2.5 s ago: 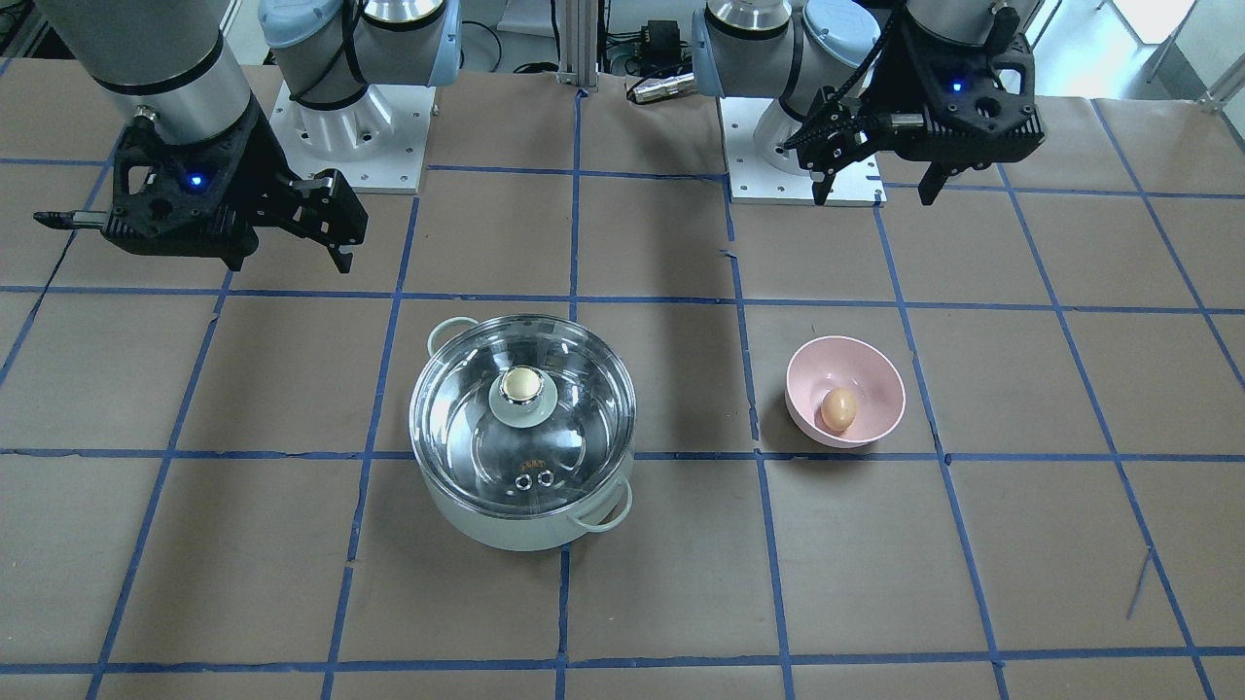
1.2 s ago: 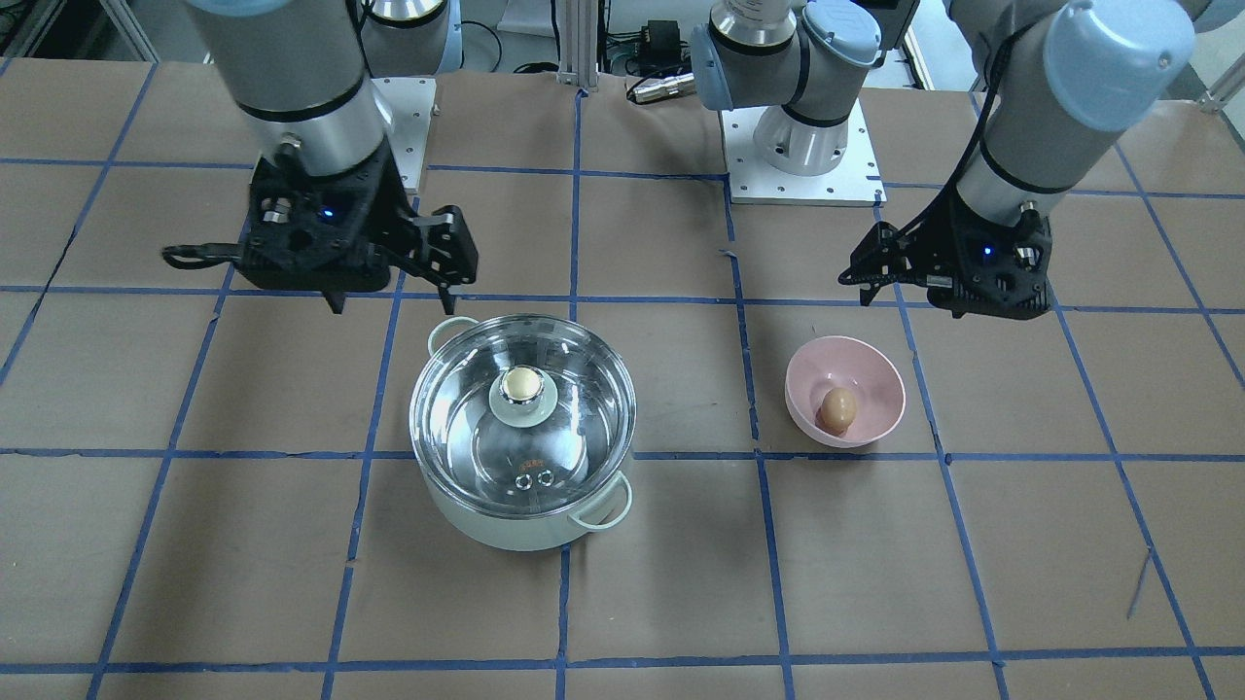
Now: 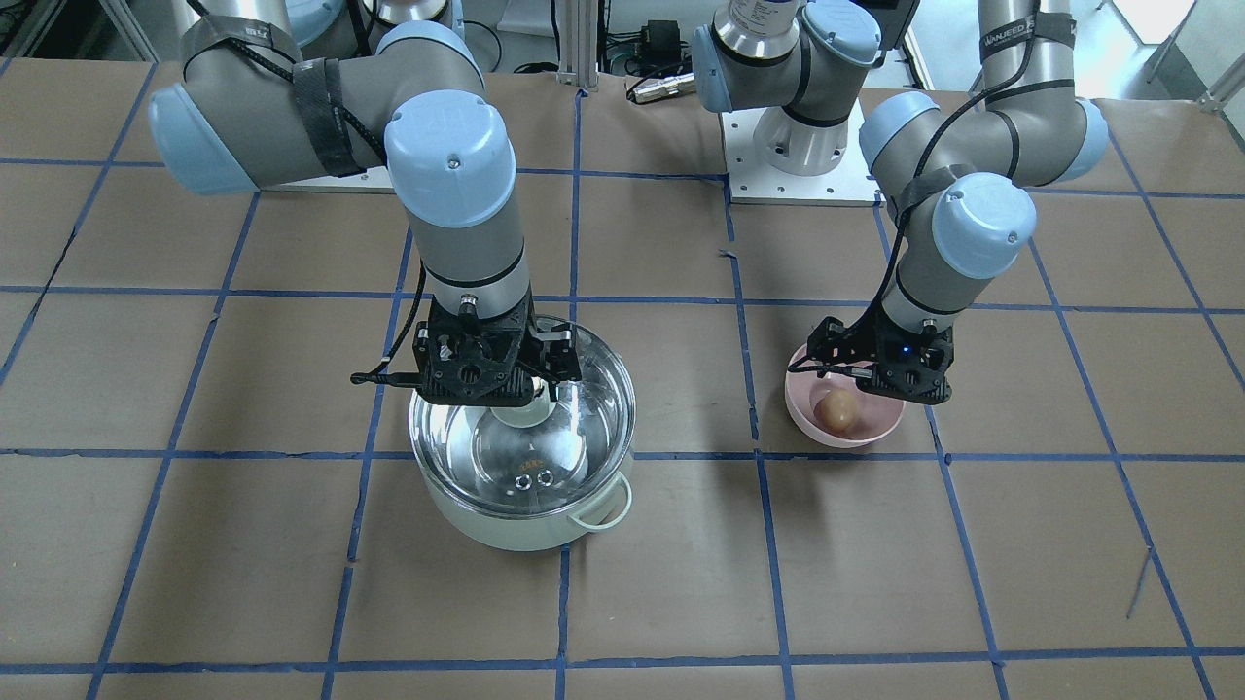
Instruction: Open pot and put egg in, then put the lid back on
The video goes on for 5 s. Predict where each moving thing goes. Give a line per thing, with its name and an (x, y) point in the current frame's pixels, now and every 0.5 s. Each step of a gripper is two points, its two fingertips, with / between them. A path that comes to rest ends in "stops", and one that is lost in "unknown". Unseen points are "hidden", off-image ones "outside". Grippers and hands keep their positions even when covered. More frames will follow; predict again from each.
glass pot lid: (523, 408) (514, 402) (504, 396) (473, 386) (408, 368) (344, 351) (305, 341) (292, 338) (283, 335) (286, 329) (289, 322)
robot's left gripper: (890, 387)/(821, 374) (884, 389)/(816, 376) (877, 406)/(810, 392) (873, 417)/(807, 403) (871, 419)/(806, 406) (869, 424)/(805, 410) (863, 423)/(798, 409) (861, 421)/(797, 407) (859, 417)/(798, 405) (849, 417)/(804, 408) (843, 418)/(810, 411)
robot's right gripper: (547, 397)/(464, 395) (560, 394)/(489, 394) (542, 393)/(497, 394) (468, 347)/(416, 347) (352, 305)/(296, 302) (348, 315)/(293, 311) (322, 321)/(268, 317) (309, 319)/(254, 315) (298, 310)/(243, 306) (302, 298)/(247, 294) (305, 298)/(250, 294)

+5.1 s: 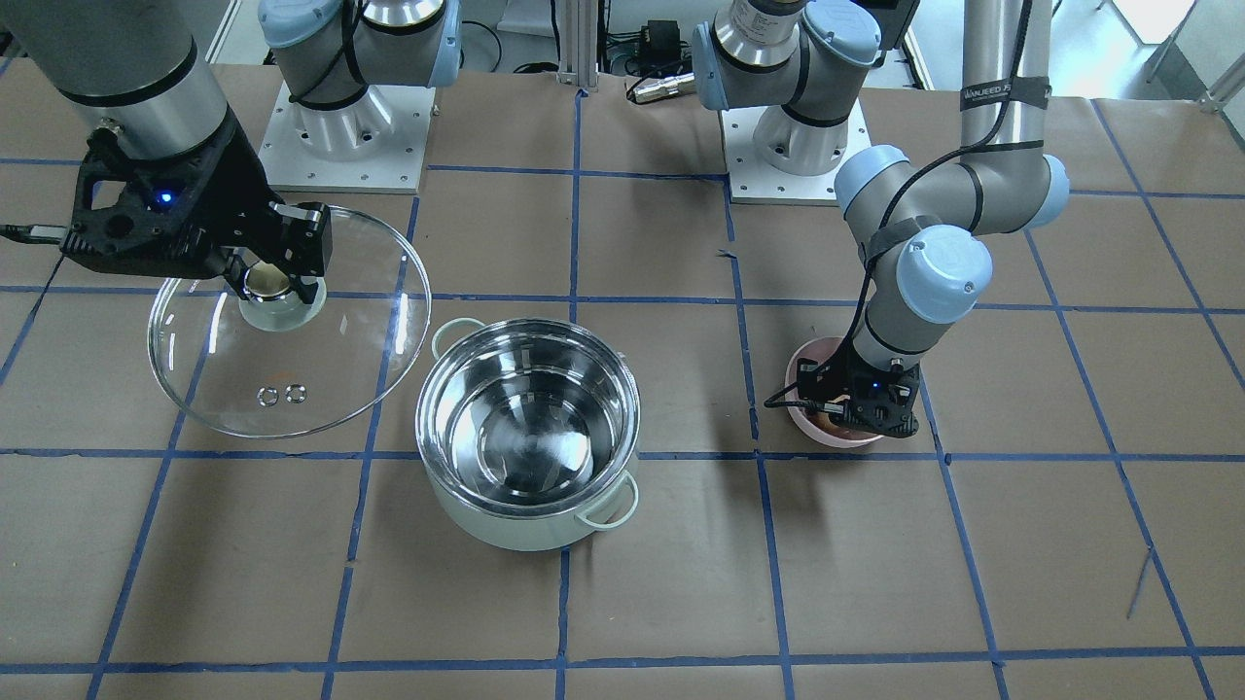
brown egg: (835, 412) (835, 411) (821, 408) (805, 406) (756, 403) (675, 399) (595, 395) (585, 405) (585, 417) (595, 430) (595, 427)
robot's left gripper: (843, 418)/(811, 411) (847, 415)/(814, 409) (866, 411)/(831, 405) (848, 408)/(809, 402) (764, 403)/(722, 397) (654, 386)/(613, 379) (605, 400)/(565, 392) (603, 412)/(565, 404) (603, 418)/(565, 411) (607, 416)/(561, 407) (646, 397)/(580, 386)

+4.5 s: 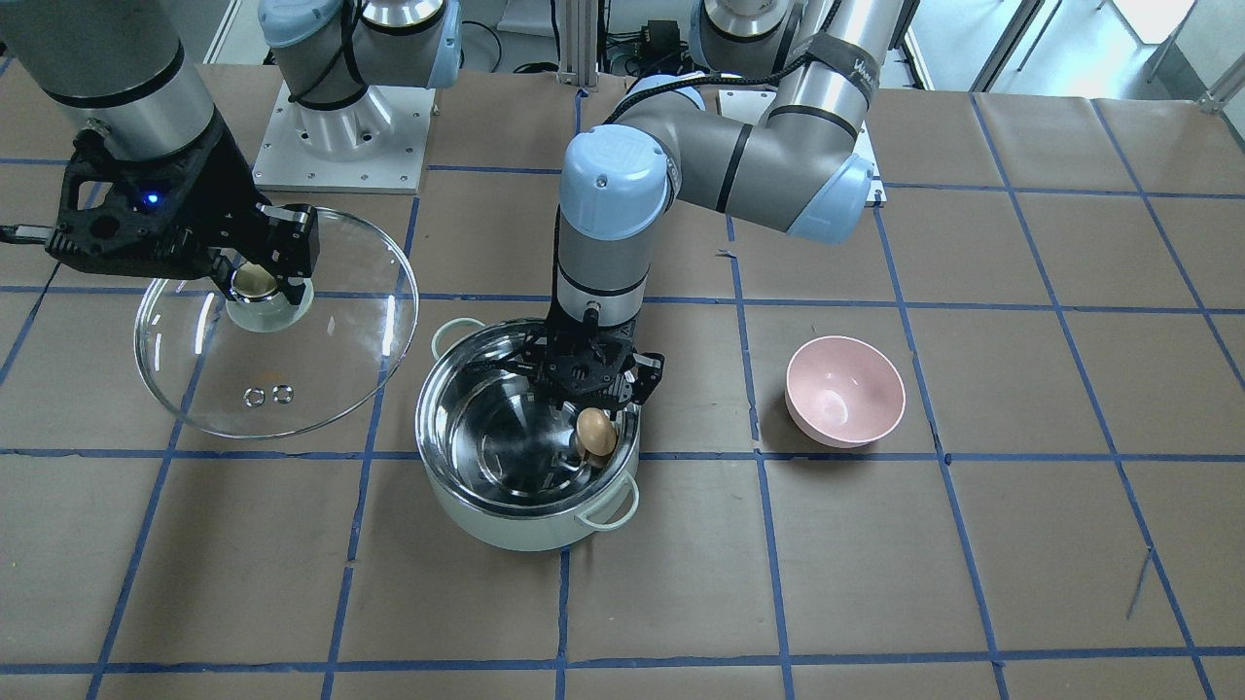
glass pot lid: (276, 323) (288, 320) (359, 318) (453, 335) (485, 352) (504, 366) (524, 380) (521, 383) stops
robot's left gripper: (607, 416)/(561, 407) (645, 398)/(579, 387) (761, 311)/(684, 308) (879, 224)/(793, 223) (919, 212)/(824, 211) (944, 218)/(848, 213) stops
robot's right gripper: (292, 299)/(237, 295) (302, 296)/(247, 293) (370, 290)/(315, 287) (480, 306)/(428, 305) (506, 338)/(457, 339) (529, 355)/(480, 356) (547, 351)/(499, 353) (547, 352)/(499, 354) (537, 355)/(489, 358) (539, 361)/(490, 364) (541, 365)/(491, 368)

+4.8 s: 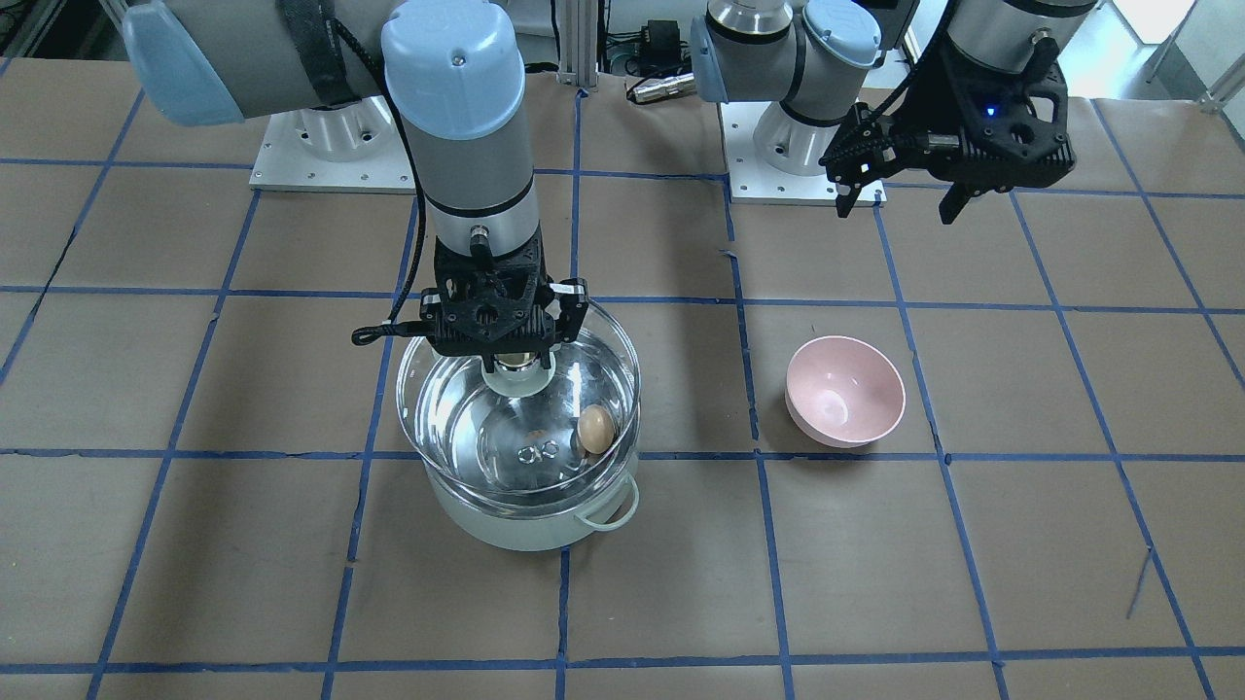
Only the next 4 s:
robot's right gripper: (541, 364)/(491, 367) (540, 364)/(491, 367) (540, 363)/(492, 366) (544, 368)/(497, 372) (548, 383)/(501, 387) (550, 389)/(496, 393) (532, 391)/(464, 395) (363, 338)/(279, 329) (352, 294)/(256, 283)

